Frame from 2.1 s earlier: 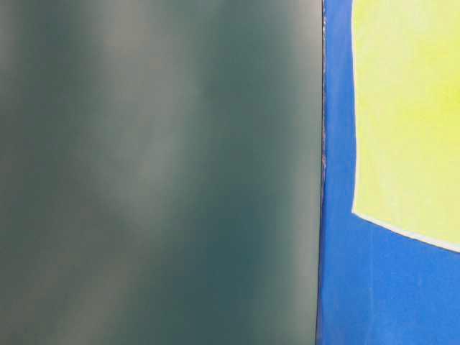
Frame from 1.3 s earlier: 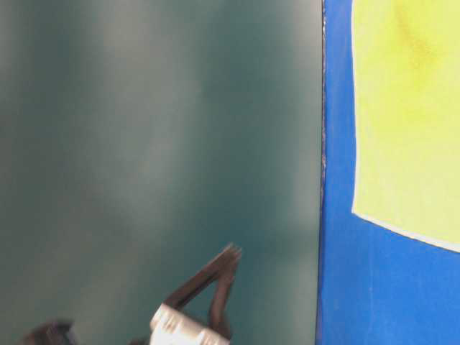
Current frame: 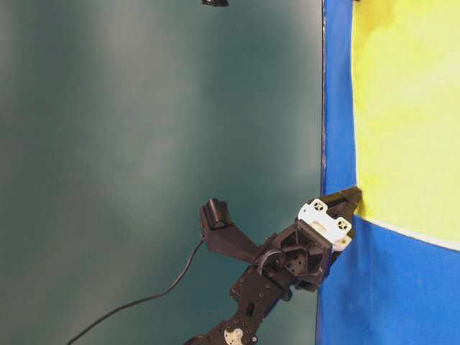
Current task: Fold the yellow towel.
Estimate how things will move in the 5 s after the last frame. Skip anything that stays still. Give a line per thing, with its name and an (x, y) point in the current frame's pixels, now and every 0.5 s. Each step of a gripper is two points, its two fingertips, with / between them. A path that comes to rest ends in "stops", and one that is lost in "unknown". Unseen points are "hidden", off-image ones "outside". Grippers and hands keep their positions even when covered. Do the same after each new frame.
yellow towel: (408, 108) (403, 108) (398, 108) (411, 111) (428, 114) (431, 116) (431, 118) (431, 119) (430, 118) (428, 120) (412, 121)
left gripper: (356, 187)/(362, 192) (345, 190)/(350, 194) (333, 192)/(338, 197) (376, 200)/(382, 206) (431, 209)/(438, 217) (422, 218)/(438, 228) (398, 226)/(424, 239) (377, 230)/(388, 238) (412, 218)/(418, 225) (415, 218)/(421, 225) (387, 232)/(392, 239)

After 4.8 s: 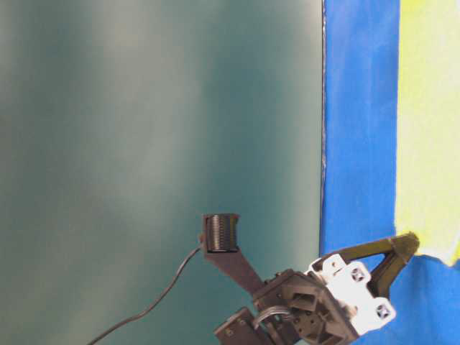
yellow towel: (429, 124) (390, 118) (351, 112) (331, 97) (348, 72) (352, 35) (349, 6) (438, 18) (414, 67) (412, 96) (415, 106)
left gripper: (413, 233)/(418, 239) (352, 232)/(358, 238) (291, 231)/(297, 237) (269, 178)/(277, 184) (265, 62)/(274, 69) (267, 7)/(277, 8) outside outside (459, 99)/(459, 108) (459, 100)/(459, 112) (340, 167)/(350, 183)
right gripper: outside outside outside outside (236, 71)/(241, 68) (237, 65)/(241, 61) outside (281, 90)/(286, 86) (300, 133)/(305, 128) (308, 154)/(314, 149) (280, 129)/(287, 124)

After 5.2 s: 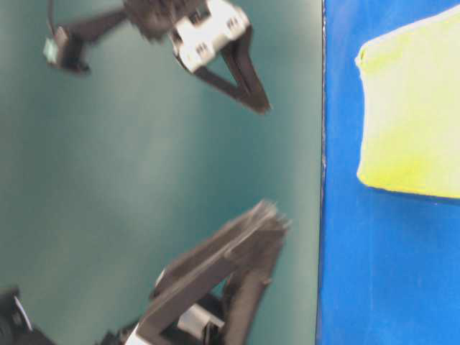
yellow towel: (415, 108) (415, 108) (415, 108) (416, 108) (417, 110) (410, 114) (401, 120) (399, 120) (404, 117) (429, 110) (434, 116)
left gripper: (271, 204)/(287, 222) (261, 233)/(274, 245) (251, 261)/(261, 269) (301, 208)/(308, 214) (366, 169)/(371, 175) (360, 164)/(366, 170) (338, 167)/(343, 173) (345, 175)/(351, 180) (372, 181)/(379, 187) (447, 193)/(456, 201) (448, 206)/(459, 214)
right gripper: (262, 113)/(270, 109) (260, 68)/(269, 63) (258, 23)/(267, 18) (304, 43)/(310, 38) (362, 78)/(367, 73) (359, 81)/(364, 75) (340, 75)/(345, 69) (330, 77)/(335, 72) (337, 67)/(343, 61) (403, 40)/(410, 32) (440, 32)/(449, 25)

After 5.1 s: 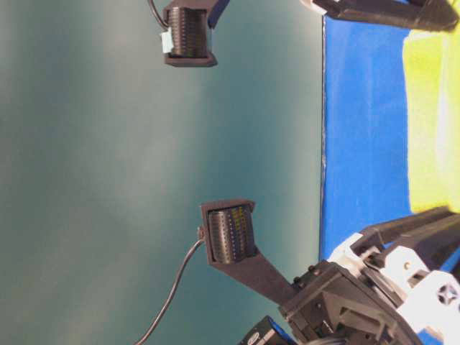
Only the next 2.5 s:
left gripper: (448, 209)/(459, 216) (450, 210)/(450, 222) (314, 282)/(320, 291) outside outside outside

